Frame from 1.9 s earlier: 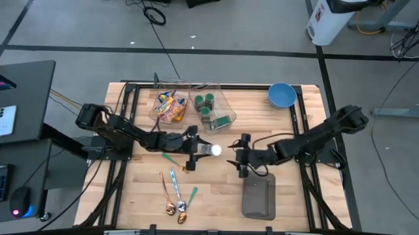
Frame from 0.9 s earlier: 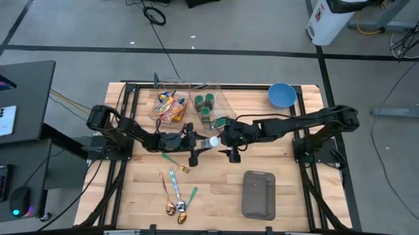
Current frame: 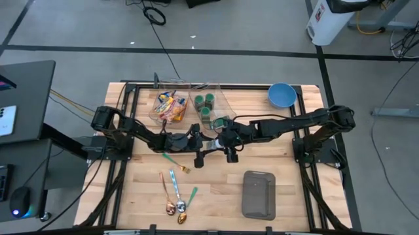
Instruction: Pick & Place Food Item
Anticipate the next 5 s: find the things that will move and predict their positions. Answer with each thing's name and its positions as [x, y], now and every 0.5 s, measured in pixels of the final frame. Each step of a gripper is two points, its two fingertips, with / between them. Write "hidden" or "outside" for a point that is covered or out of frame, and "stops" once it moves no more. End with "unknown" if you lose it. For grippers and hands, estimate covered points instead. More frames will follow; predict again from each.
white-capped spice bottle: [215, 144] [217, 148] [220, 154] [229, 160] [232, 153] [230, 111] [229, 78] [226, 86] [222, 97] [217, 107] [218, 105]
robot's left gripper: [216, 141]/[217, 150] [216, 142]/[216, 158] [208, 143]/[207, 162] [204, 145]/[203, 164] stops
robot's right gripper: [217, 149]/[217, 140] [218, 152]/[217, 143] [215, 164]/[213, 155] [230, 167]/[228, 157] [234, 163]/[232, 153] [236, 116]/[239, 106] [229, 83]/[233, 73] [224, 90]/[226, 82] [220, 104]/[221, 96] [219, 112]/[219, 105] [219, 106]/[220, 99]

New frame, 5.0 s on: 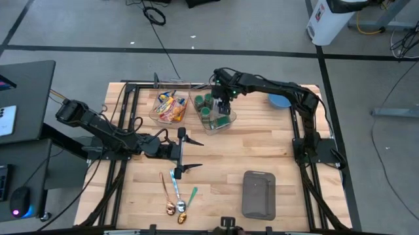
white-capped spice bottle: [218, 105] [219, 104] [216, 108] [213, 112] [212, 114] [213, 115] [213, 116] [213, 116] hidden hidden hidden
robot's right gripper: [219, 106]/[220, 99] [219, 105]/[220, 98] [217, 110]/[218, 100] [215, 108]/[215, 99] [215, 109]/[216, 99] [219, 130]/[216, 120] [215, 123]/[213, 118] [214, 121]/[214, 121] [216, 125]/[215, 125] [217, 128]/[215, 124] [220, 126]/[217, 121]

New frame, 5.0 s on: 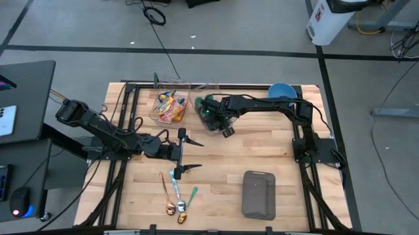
robot's left gripper: [204, 146]/[202, 165] [204, 145]/[203, 164] [202, 146]/[201, 167] [201, 149]/[200, 169] [194, 160]/[193, 177] [194, 169]/[194, 185] [188, 169]/[190, 184] [186, 171]/[187, 177] [194, 177]/[194, 177] [195, 185]/[195, 186] [188, 178]/[187, 180]
robot's right gripper: [220, 126]/[217, 121] [212, 127]/[210, 122] [193, 130]/[191, 124] [214, 136]/[213, 130] [240, 142]/[241, 136] [249, 141]/[250, 135] stops

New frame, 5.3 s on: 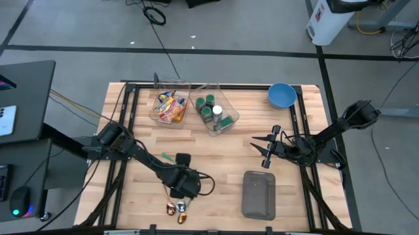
green-handled gold fork: [176, 163] [176, 163] [176, 163] hidden hidden hidden [183, 164] [188, 164] stops
robot's left gripper: [185, 170]/[183, 179] [191, 165]/[190, 174] [190, 167]/[191, 170] [190, 164]/[190, 165] [190, 162]/[189, 165] [195, 159]/[192, 169] [196, 155]/[193, 165] [195, 150]/[194, 161] [198, 142]/[202, 152] [200, 146]/[203, 154] [201, 154]/[201, 154]

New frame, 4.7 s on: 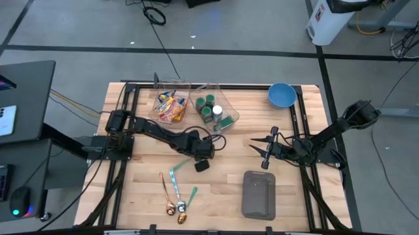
green-handled gold fork: [186, 161] [187, 163] [199, 159] [223, 166] [245, 173] [257, 185] [256, 189] [255, 195] stops
robot's left gripper: [200, 151]/[202, 155] [201, 151]/[201, 151] [217, 142]/[217, 142] [240, 153]/[240, 153] [249, 159]/[249, 159] [265, 175]/[265, 175] [266, 180]/[266, 182] [269, 171]/[268, 181] [264, 174]/[263, 185] [237, 170]/[237, 179] [197, 175]/[196, 184]
robot's right gripper: [249, 145]/[250, 139] [249, 145]/[250, 139] [251, 149]/[252, 143] [256, 144]/[258, 138] [258, 140]/[260, 134] [258, 140]/[260, 134] [257, 140]/[260, 134] [256, 142]/[258, 136] [255, 144]/[257, 138] stops

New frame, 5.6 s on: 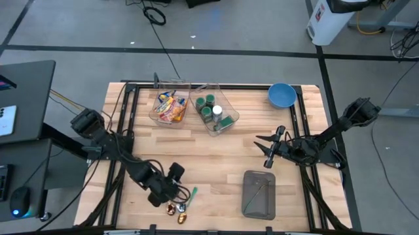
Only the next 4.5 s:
silver spoon: [177, 193] [177, 193] [180, 189] [181, 187] [182, 187] [182, 187] [186, 186] [201, 178] [215, 154] [223, 134]
robot's left gripper: [181, 184]/[174, 193] [180, 186]/[173, 192] [180, 187]/[180, 187] [186, 187]/[186, 187] [188, 181]/[184, 190] [187, 185]/[182, 192] [186, 185]/[186, 186] [211, 183]/[210, 184] [223, 154]/[224, 156] [230, 131]/[231, 132]
robot's right gripper: [254, 142]/[256, 136] [254, 141]/[256, 135] [254, 141]/[256, 135] [254, 141]/[256, 135] [254, 141]/[256, 135] [254, 141]/[256, 135] [254, 141]/[256, 135] [253, 146]/[254, 141] [251, 147]/[253, 135] [238, 139]/[244, 125]

